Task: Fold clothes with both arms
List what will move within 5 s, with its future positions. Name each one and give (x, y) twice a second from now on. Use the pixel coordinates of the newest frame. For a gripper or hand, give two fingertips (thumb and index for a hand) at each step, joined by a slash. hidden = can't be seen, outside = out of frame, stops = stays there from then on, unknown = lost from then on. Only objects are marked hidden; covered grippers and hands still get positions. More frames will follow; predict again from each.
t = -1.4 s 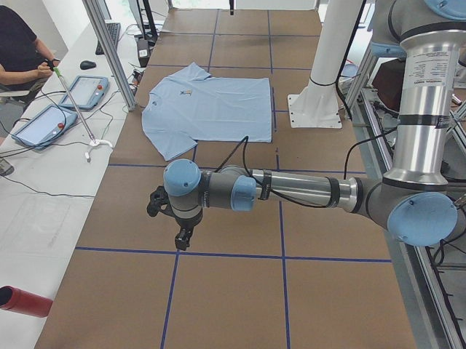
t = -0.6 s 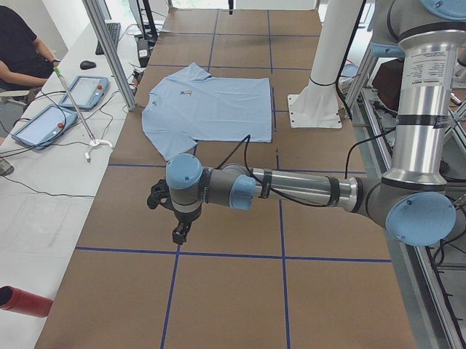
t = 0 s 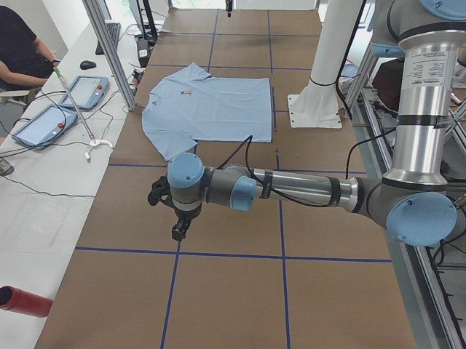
hand on the left: (47, 79)/(49, 81) (47, 79)/(49, 81) (47, 79)/(49, 81) (47, 79)/(49, 81) (46, 78)/(49, 81) (44, 65)/(49, 69) (41, 51)/(48, 57) (5, 20)/(4, 17) (3, 15)/(2, 9) (4, 11)/(3, 5) (5, 10)/(3, 3)
robot's left gripper: (183, 235)/(195, 211) (183, 229)/(196, 206) (183, 227)/(196, 204) (183, 226)/(196, 203) (183, 225)/(196, 203) (183, 225)/(196, 202) (183, 224)/(197, 201) (184, 222)/(197, 199) (181, 213)/(193, 191) (175, 176)/(183, 156) (167, 160)/(171, 144)
robot's right gripper: (229, 20)/(227, 14) (217, 36)/(216, 30) (197, 59)/(200, 52) (190, 66)/(195, 60) (191, 67)/(194, 63) (193, 65)/(193, 65) (193, 74)/(193, 74) (182, 84)/(182, 84) (184, 93)/(185, 91) (194, 92)/(199, 87) (206, 85)/(211, 81)

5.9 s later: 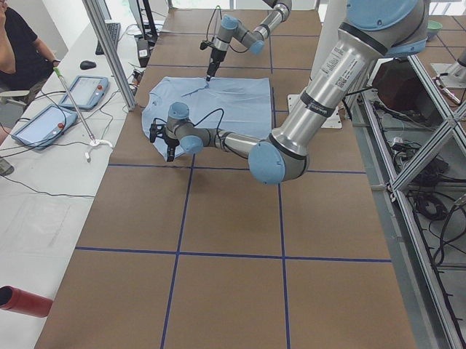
robot's left gripper: (169, 161)/(170, 150) (168, 161)/(169, 153) (168, 162)/(168, 156) (166, 152)/(166, 151) (171, 125)/(171, 125) (180, 117)/(180, 117) (181, 116)/(181, 115) (191, 109)/(190, 100) (202, 110)/(201, 100) stops
robot's right gripper: (208, 82)/(212, 78) (209, 83)/(213, 78) (209, 83)/(213, 78) (209, 83)/(213, 78) (208, 82)/(213, 77) (208, 82)/(213, 78) (209, 83)/(213, 78) (220, 79)/(225, 75) (245, 80)/(251, 75) (256, 79)/(263, 75) (261, 81)/(267, 77)

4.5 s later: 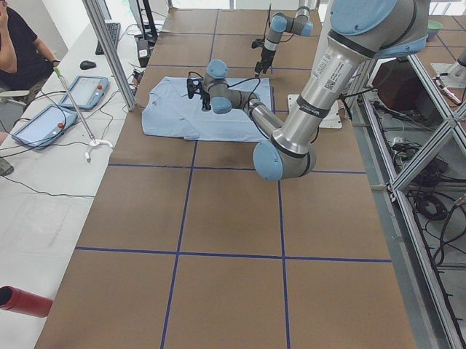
light blue t-shirt: (208, 109) (208, 109) (208, 109) (209, 109) (210, 109) (211, 108) (212, 108) (212, 108) (213, 107) (215, 106) (217, 104)
hand on the left: (6, 10)/(4, 3) (6, 12)/(4, 5) (7, 14)/(4, 8) (16, 23)/(14, 19) (34, 40)/(36, 40) (53, 58)/(57, 60) (51, 66)/(56, 69) (48, 74)/(52, 77) (47, 79)/(49, 81) stops
robot's left gripper: (203, 110)/(202, 100) (201, 108)/(200, 98) (202, 109)/(201, 98) (205, 109)/(203, 99) (247, 121)/(244, 111) (275, 143)/(271, 135) (276, 144)/(272, 136) (275, 143)/(271, 135) (272, 141)/(269, 135) (270, 134)/(269, 134) (279, 121)/(279, 120)
robot's right gripper: (256, 79)/(263, 75) (261, 81)/(267, 77) (265, 82)/(269, 80) (271, 82)/(271, 82) (272, 77)/(272, 77) (273, 76)/(273, 76) (273, 76)/(273, 76) (273, 76)/(273, 76) (273, 76)/(273, 76) (273, 76)/(273, 76) (277, 73)/(277, 73)

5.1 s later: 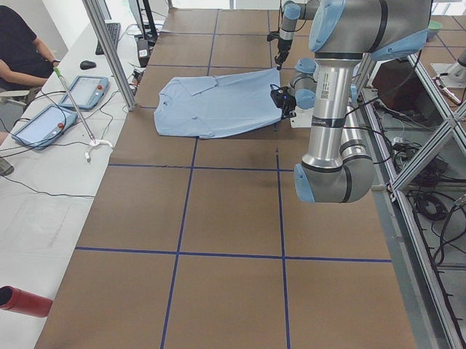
light blue t-shirt: (218, 104) (211, 105) (203, 106) (198, 106) (195, 107) stops
robot's left gripper: (281, 119)/(281, 119) (275, 109)/(275, 108) (231, 113)/(231, 113) (194, 125)/(194, 124) (178, 127)/(178, 127) (173, 130)/(173, 126) (173, 123)/(173, 117) (176, 122)/(176, 116) stops
robot's right gripper: (278, 71)/(278, 71) (271, 64)/(271, 64) (232, 69)/(232, 69) (196, 67)/(196, 67) (183, 72)/(183, 72) (181, 74)/(181, 74) (192, 75)/(194, 72) (214, 75)/(217, 72) (221, 78)/(225, 76) stops

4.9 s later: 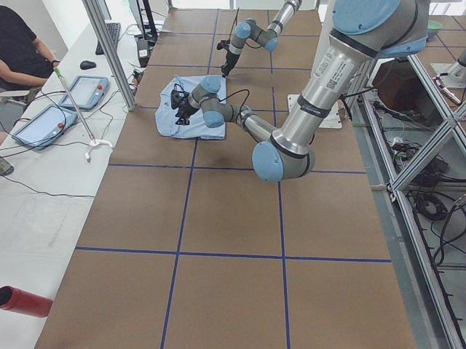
light blue t-shirt: (192, 108) (192, 108) (210, 101) (231, 94) (245, 89) (246, 89) (246, 89) (246, 89) (246, 89) (246, 89) (238, 96)
robot's left gripper: (177, 124)/(177, 117) (177, 124)/(177, 117) (177, 124)/(177, 117) (182, 120)/(182, 113) (198, 116)/(197, 108) (235, 120)/(232, 111) (247, 123)/(244, 116) (245, 122)/(243, 116) (241, 123)/(239, 117) (238, 123)/(236, 120) (223, 128)/(223, 127)
robot's right gripper: (224, 78)/(227, 76) (225, 77)/(225, 77) (236, 69)/(236, 69) (280, 66)/(280, 66) (288, 68)/(290, 65) (259, 58)/(267, 54) (246, 60)/(254, 57) stops

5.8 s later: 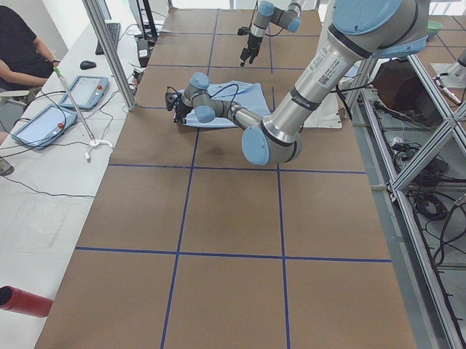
light blue t-shirt: (226, 106) (217, 107) (214, 108) stops
robot's left gripper: (176, 122)/(176, 122) (163, 119)/(163, 119) (172, 109)/(171, 103) (177, 111)/(176, 105) (177, 110)/(176, 104) (177, 110)/(176, 104) (178, 110)/(177, 104) (178, 110)/(177, 104) (180, 109)/(179, 103) (186, 103)/(186, 96) (187, 103)/(187, 96)
robot's right gripper: (242, 68)/(250, 65) (241, 70)/(249, 69) (242, 82)/(249, 79) (244, 93)/(247, 88) (245, 98)/(246, 94) (246, 95)/(246, 95) (248, 90)/(248, 90) (248, 90)/(248, 90) (247, 90)/(250, 87) (248, 92)/(254, 89) (249, 92)/(255, 89)

